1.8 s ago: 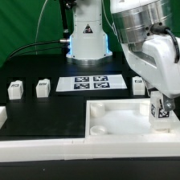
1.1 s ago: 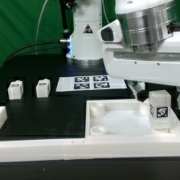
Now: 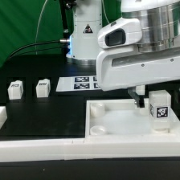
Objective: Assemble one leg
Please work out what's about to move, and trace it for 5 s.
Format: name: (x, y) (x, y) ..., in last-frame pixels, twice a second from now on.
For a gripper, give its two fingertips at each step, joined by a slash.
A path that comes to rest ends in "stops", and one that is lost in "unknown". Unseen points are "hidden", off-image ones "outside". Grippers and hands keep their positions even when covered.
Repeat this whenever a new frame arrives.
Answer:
gripper: (146, 107)/(175, 102) (150, 106)/(167, 104) (149, 105)/(165, 105) (151, 103)/(164, 107) (155, 102)/(162, 108) (150, 101)/(170, 111) (143, 105)/(178, 109) (143, 108)/(178, 104) (146, 108)/(176, 102) (152, 107)/(168, 104) (151, 105)/(168, 106)

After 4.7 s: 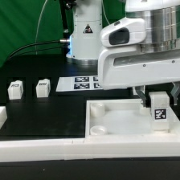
gripper: (151, 106)/(168, 104) (151, 105)/(167, 106) (153, 103)/(164, 108) (154, 102)/(164, 109) (146, 101)/(173, 111) (141, 105)/(178, 106) (140, 108)/(177, 104) (150, 107)/(166, 105) (151, 107)/(167, 105) (152, 105)/(167, 107) (156, 104)/(164, 109)

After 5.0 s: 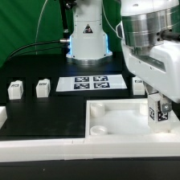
gripper: (156, 104)/(164, 109) (163, 103)/(163, 110) (160, 100)/(167, 114) (151, 102)/(178, 111) (146, 106)/outside (143, 109)/outside (152, 108)/(169, 106) (151, 108)/(168, 107) (153, 105)/(167, 109) (158, 104)/(164, 111) (162, 104)/(161, 111)

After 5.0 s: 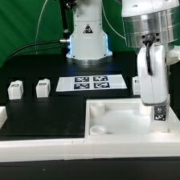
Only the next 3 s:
gripper: (162, 104)/(161, 111) (162, 100)/(162, 116) (157, 101)/(168, 115) (149, 103)/(178, 111) (143, 107)/outside (149, 108)/(173, 107) (152, 108)/(169, 107)

